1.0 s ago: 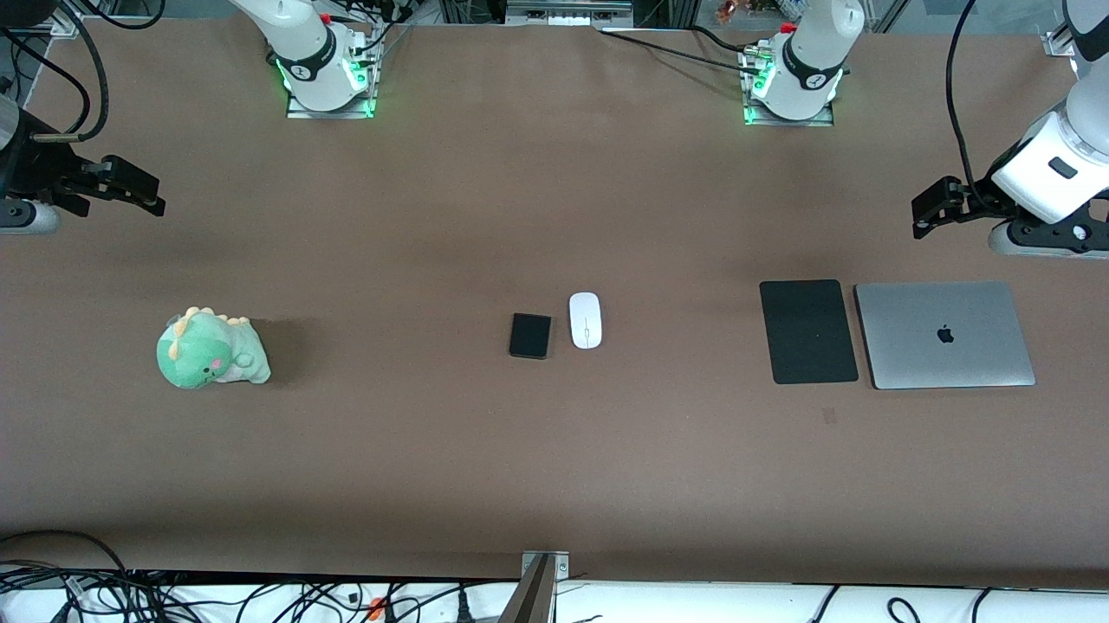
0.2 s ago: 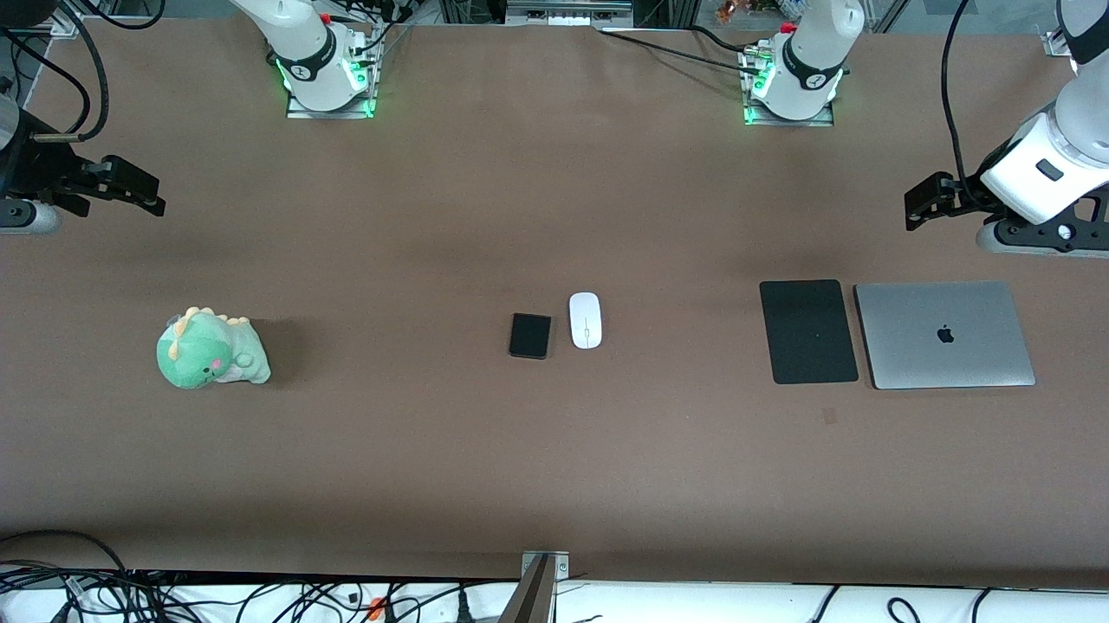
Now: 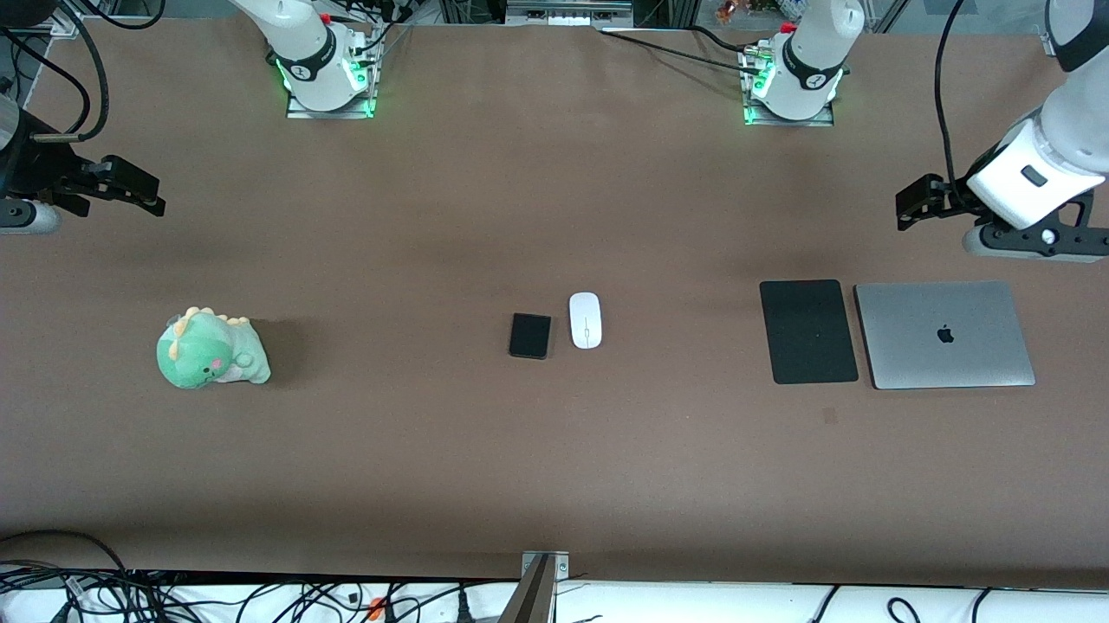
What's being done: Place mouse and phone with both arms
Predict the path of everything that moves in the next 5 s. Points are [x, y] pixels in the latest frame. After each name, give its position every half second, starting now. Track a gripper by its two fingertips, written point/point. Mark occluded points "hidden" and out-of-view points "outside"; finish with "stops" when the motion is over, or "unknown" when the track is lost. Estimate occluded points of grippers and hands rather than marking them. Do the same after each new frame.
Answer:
white computer mouse: [586, 320] [586, 320] [586, 320] [586, 320] [586, 320] [586, 320] [586, 320] [586, 320] [583, 324] [654, 323] hidden
robot's left gripper: [901, 224]/[973, 228] [839, 243]/[899, 251] [706, 286]/[756, 292] [567, 290]/[617, 290] [540, 303]/[585, 310] [548, 310]/[593, 316] [555, 314]/[599, 317] [561, 316]/[604, 319] [562, 320]/[591, 321] [624, 316]/[657, 314] [797, 318]/[834, 320]
robot's right gripper: [91, 210]/[160, 210] [91, 210]/[160, 210] [91, 211]/[160, 210] [91, 211]/[160, 210] [91, 211]/[160, 210] [91, 211]/[160, 210] [91, 211]/[160, 210] [91, 211]/[160, 210] [91, 212]/[160, 211] [114, 228]/[180, 227] [209, 248]/[269, 242]

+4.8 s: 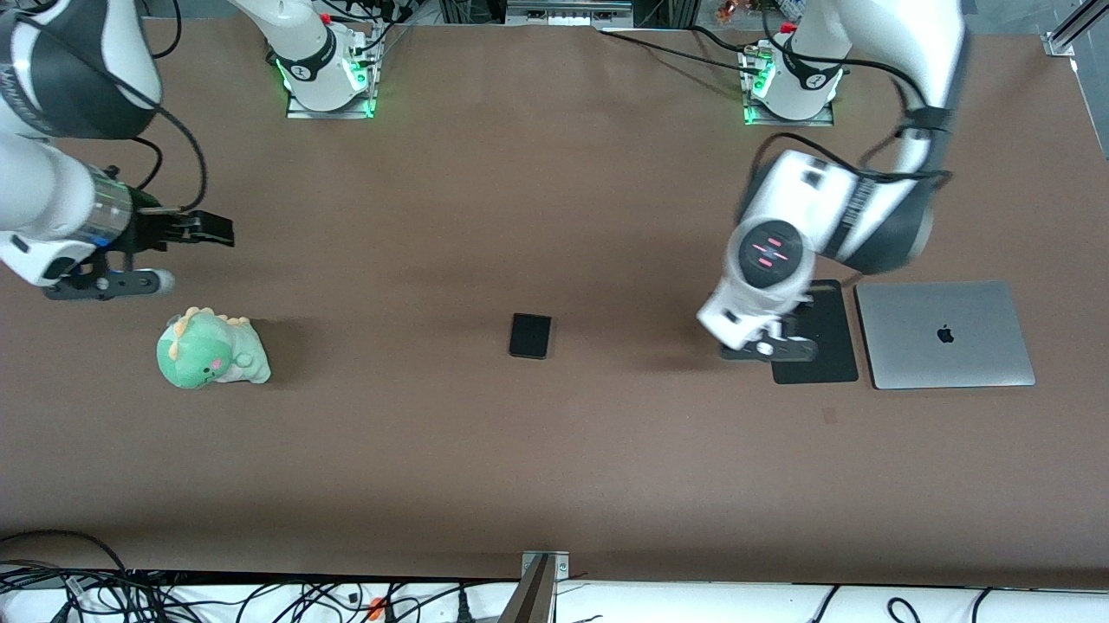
white computer mouse: hidden [844, 325] [816, 341] stops
small black phone: [530, 336] [530, 336] [530, 336] [530, 336] [530, 336] [530, 336] [529, 339] [484, 353] [408, 365] [352, 364] [338, 358]
robot's left gripper: [742, 311]/[779, 311] [831, 321]/[865, 324] [798, 338]/[828, 341] [796, 335]/[826, 338] [792, 334]/[837, 338] [815, 321]/[865, 325] [853, 290]/[915, 299] [904, 279]/[972, 288] [941, 264]/[1011, 275] [939, 232]/[1013, 243] [956, 215]/[1036, 226]
robot's right gripper: [171, 244]/[233, 240] [313, 274]/[369, 277] [449, 308]/[496, 317] [497, 314]/[541, 322] [506, 319]/[549, 325] [509, 324]/[553, 329] [515, 328]/[551, 331] [477, 342]/[515, 343] [384, 357]/[424, 353] [323, 352]/[362, 349] [316, 349]/[354, 345]

